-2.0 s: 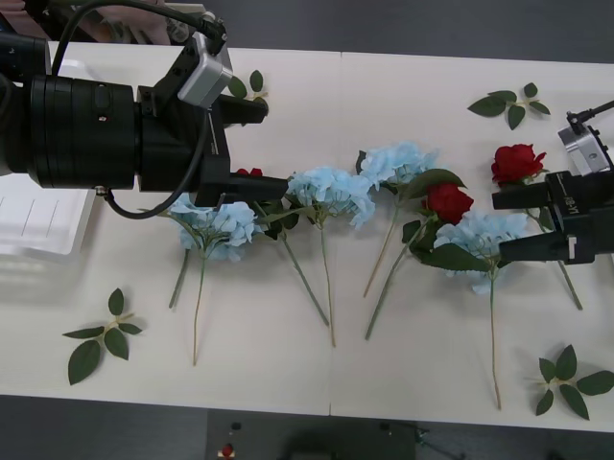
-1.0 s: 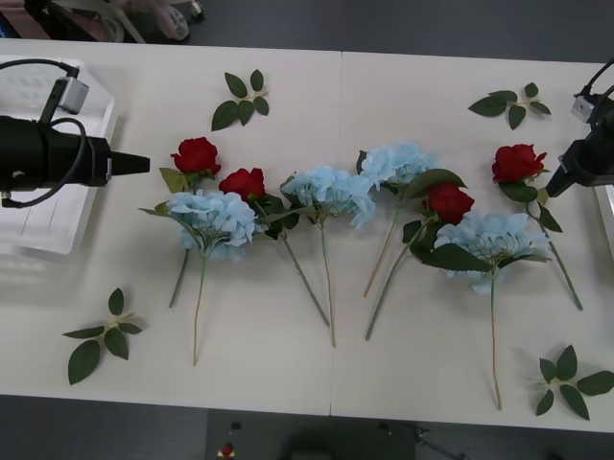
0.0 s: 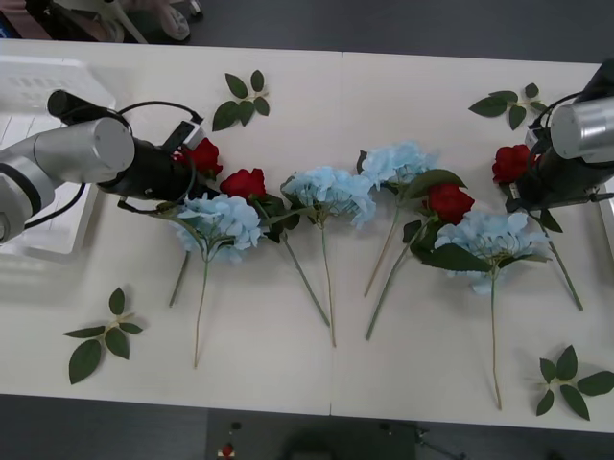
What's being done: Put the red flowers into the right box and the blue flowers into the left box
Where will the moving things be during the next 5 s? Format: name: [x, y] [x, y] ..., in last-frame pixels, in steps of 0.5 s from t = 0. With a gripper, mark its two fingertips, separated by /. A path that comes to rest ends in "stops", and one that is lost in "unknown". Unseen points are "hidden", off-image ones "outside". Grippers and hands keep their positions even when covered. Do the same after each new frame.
red rose: [192, 208] [182, 193] [173, 157] [286, 55] [400, 19] [435, 29] [454, 45] [470, 57] [470, 57] [458, 40] [455, 40]
red rose: [535, 213] [538, 211] [540, 201] hidden hidden hidden hidden hidden hidden hidden hidden
robot's left gripper: [219, 197]/[185, 178] [201, 184]/[193, 179] [187, 132]/[187, 131] outside outside outside outside outside outside outside outside
robot's right gripper: [512, 207]/[563, 200] [524, 211]/[547, 208] [527, 200]/[528, 200] outside outside outside [595, 154]/outside [514, 161]/[540, 140] [397, 141]/[426, 114] [382, 116]/[390, 110] [387, 113]/[387, 112]

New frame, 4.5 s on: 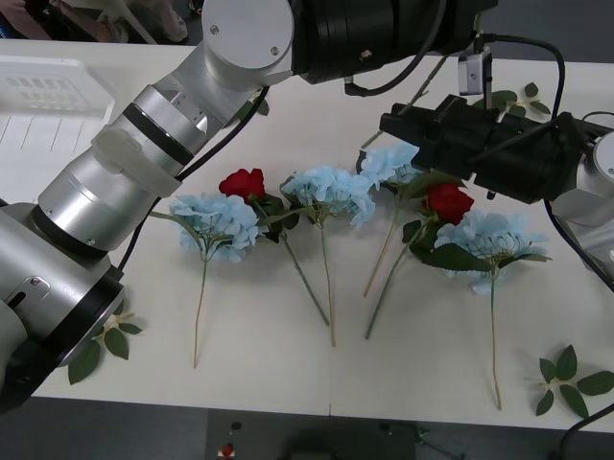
red rose: [458, 40] [455, 40] [497, 65] hidden hidden hidden [612, 165] stops
blue hydrangea: [208, 260] [208, 260] [208, 260] [208, 260] [208, 260] [208, 260] [215, 256] [184, 205] [87, 127] [21, 113] [5, 123]
blue hydrangea: [490, 283] [490, 283] [490, 283] [490, 283] [490, 283] [490, 283] [490, 283] [490, 283] [490, 283] [496, 282] [478, 247]
robot's left gripper: outside outside outside [231, 117]/[218, 113] [179, 266]/[144, 267] [244, 262]/[201, 260] [253, 257]/[214, 257] [223, 239]/[222, 239] [113, 143]/[112, 143] outside outside
robot's right gripper: [382, 116]/[390, 110] [387, 113]/[387, 112] [402, 120]/[402, 120] outside outside outside outside [528, 292]/[582, 294] [461, 303]/[511, 297] [490, 302]/[510, 301] [478, 276]/[478, 276]

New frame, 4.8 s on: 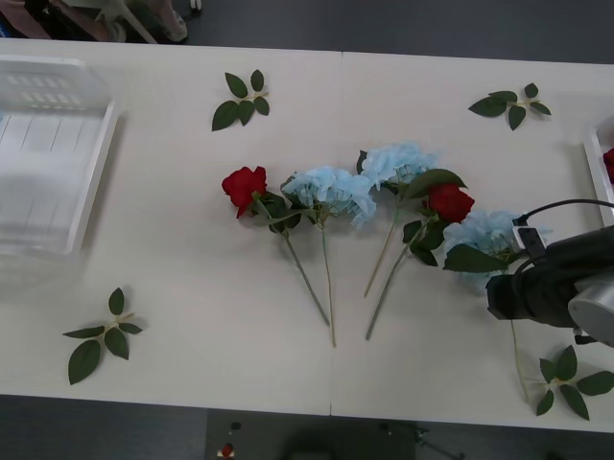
blue hydrangea: [1, 120] [11, 127] [21, 133] [29, 139] stops
blue hydrangea: [500, 281] [445, 197] [390, 113] [342, 47] [324, 52] [306, 57] [227, 54] [107, 44] hidden hidden [10, 117]
robot's left gripper: outside outside [42, 116]/outside [143, 125]/[128, 123] [276, 164]/[254, 137] [303, 143]/[297, 137] [298, 140]/[298, 140] [175, 110]/[175, 110] outside outside outside
robot's right gripper: [501, 300]/[501, 300] [483, 202]/[483, 202] [382, 98]/[382, 98] [318, 42]/[318, 42] [280, 65]/[280, 66] [275, 71]/[275, 71] [274, 70]/[276, 70] [256, 64]/[281, 76] [388, 202]/[420, 217] [393, 217]/[440, 244] [385, 221]/[429, 246]

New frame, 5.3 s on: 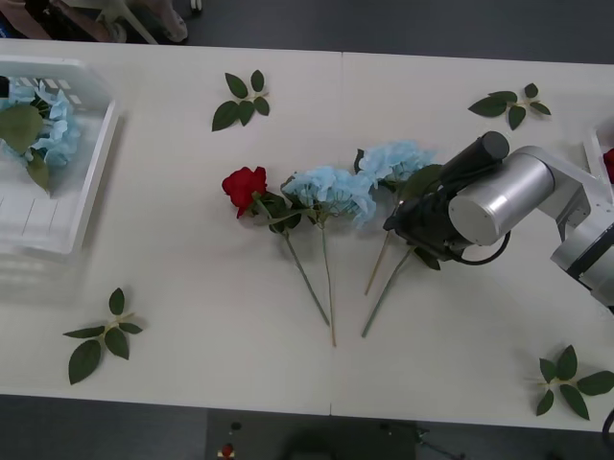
red rose: [426, 249] [429, 228] [432, 206] hidden hidden hidden hidden hidden hidden hidden hidden
red rose: [274, 229] [274, 229] [274, 229] [277, 227] [271, 201] [260, 159] [248, 117] [371, 47] [400, 22] [401, 19] [391, 23]
robot's left gripper: [11, 88]/outside [173, 176]/[140, 182] [259, 180]/[218, 197] [289, 196]/[249, 218] [278, 194]/[253, 202] [258, 195]/[256, 195] [258, 98]/[256, 97] outside outside outside outside
robot's right gripper: [388, 227]/[429, 252] [406, 233]/[410, 235] [421, 198]/[422, 198] outside outside outside [568, 178]/outside [498, 187]/[542, 173] [437, 141]/[475, 129] [385, 109]/[423, 95] [339, 82]/[351, 79]

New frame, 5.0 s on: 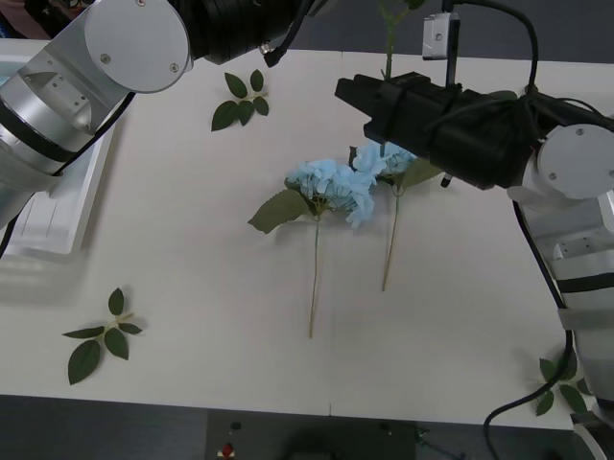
red rose: [391, 23] [389, 24] [460, 54] hidden hidden hidden hidden hidden hidden hidden hidden
blue hydrangea: [317, 226] [317, 226] [317, 226] [317, 226] [317, 226] [317, 226] [317, 226] [317, 226] [318, 228] [326, 230] [229, 218]
robot's left gripper: outside outside outside [293, 54]/[258, 92] [227, 190]/[199, 162] [298, 227]/[258, 204] [346, 267]/[302, 248] [340, 255]/[303, 226] [334, 248]/[319, 234] [325, 240]/[325, 239] [147, 170]/[147, 170]
robot's right gripper: [339, 82]/[351, 79] [332, 81]/[332, 81] [388, 101]/[388, 101] outside outside outside [588, 196]/outside [484, 206]/[534, 213] [404, 181]/[456, 186] [393, 183]/[445, 186] [362, 197]/[410, 199]

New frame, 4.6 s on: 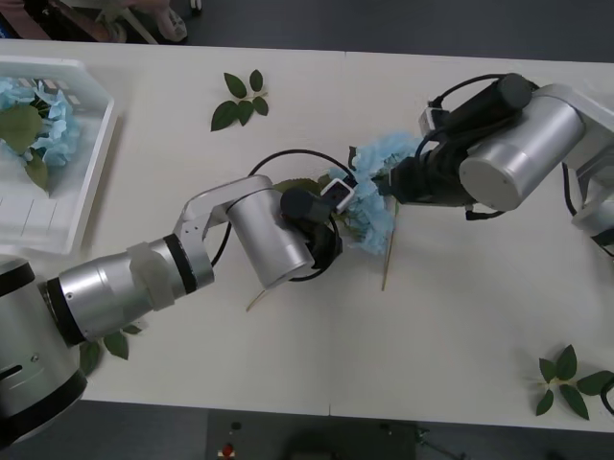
blue hydrangea: [328, 230] [204, 215] [80, 201] [6, 192] stops
blue hydrangea: [398, 193] [396, 192] [394, 192] [385, 173] [368, 125] [351, 78] [336, 50] [324, 50] [313, 50] [220, 71] [127, 92]
robot's left gripper: [321, 236]/[320, 236] [59, 146]/[59, 146] outside outside [88, 141]/[56, 120] [238, 190]/[211, 156] [270, 164]/[244, 147] [336, 132]/[306, 125] [343, 121]/[336, 120] [339, 120]/[339, 120] [247, 108]/[247, 108]
robot's right gripper: [384, 190]/[435, 192] [357, 196]/[405, 199] [359, 201]/[402, 203] [381, 200]/[383, 200] [390, 143]/[391, 143] [389, 79]/[389, 79] [340, 57]/[340, 57] [326, 51]/[326, 51] [305, 52]/[305, 52] [305, 52]/[307, 49] [309, 70]/[322, 46]

